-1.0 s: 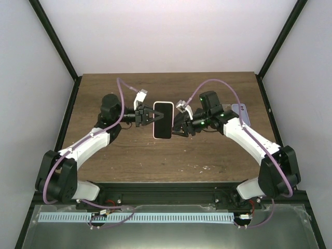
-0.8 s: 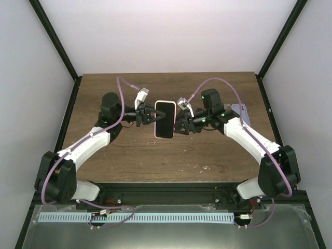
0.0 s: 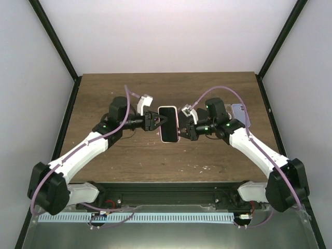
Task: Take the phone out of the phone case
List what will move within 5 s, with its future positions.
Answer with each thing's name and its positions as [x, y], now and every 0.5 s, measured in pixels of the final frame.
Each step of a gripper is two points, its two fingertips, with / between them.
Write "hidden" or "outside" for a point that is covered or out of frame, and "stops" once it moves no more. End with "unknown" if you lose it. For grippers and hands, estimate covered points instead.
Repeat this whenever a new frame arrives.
black-screen phone with magenta edge: [169, 125] [175, 135] [172, 145] [168, 144] [168, 144] [167, 144] [167, 143] [166, 142] [164, 141] [161, 141] [155, 140]
pale pink phone case: [169, 125] [175, 135] [173, 145] [169, 144] [168, 144] [168, 144] [167, 143] [166, 142] [165, 141] [164, 141] [165, 137]
robot's left gripper: [162, 116]/[167, 119] [161, 137]/[169, 141] [164, 149]/[172, 154] [164, 152]/[172, 157] [164, 153]/[172, 158] [168, 152]/[175, 156] [165, 152]/[173, 156] [163, 150]/[171, 154] [162, 149]/[167, 152] [159, 150]/[160, 151] [148, 149]/[149, 150]
robot's right gripper: [173, 133]/[174, 132] [182, 142]/[182, 142] [174, 155]/[175, 155] [173, 153]/[174, 154] [171, 153]/[172, 153] [171, 152]/[172, 152] [170, 152]/[172, 152] [169, 151]/[170, 151] [167, 149]/[168, 149] [164, 148]/[165, 149] [170, 146]/[171, 146]

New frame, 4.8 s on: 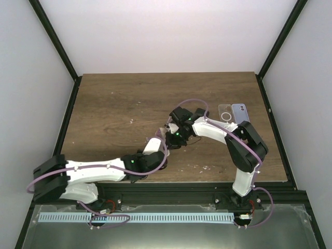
black-screen phone with magenta edge: [158, 142] [148, 136] [153, 124] [158, 120] [162, 117] [165, 115] [165, 115] [165, 115] [164, 114] [161, 112] [161, 112]
pale pink phone case: [163, 142] [169, 126] [203, 109] [211, 105] [211, 105] [213, 108] [221, 125] [216, 127] [209, 119] stops
black phone: [199, 120] hidden [199, 120] [199, 120] [199, 120] [199, 120] [199, 120] [199, 120] [195, 119] [190, 119] [189, 119]
robot's left gripper: [153, 151]/[154, 151] [144, 147]/[144, 147] [145, 133]/[146, 134] [161, 123]/[161, 123] [159, 121]/[163, 125] [152, 122]/[160, 126] [147, 136]/[156, 140] [151, 141]/[160, 146] [152, 143]/[161, 147] stops
robot's right gripper: [165, 148]/[166, 148] [173, 133]/[174, 133] [212, 116]/[213, 116] [211, 114]/[212, 113] [211, 114]/[212, 113] [215, 112]/[216, 111] [224, 136]/[225, 136] [219, 134]/[220, 134] [213, 125]/[213, 126] [212, 124]/[213, 125] [216, 117]/[221, 119]

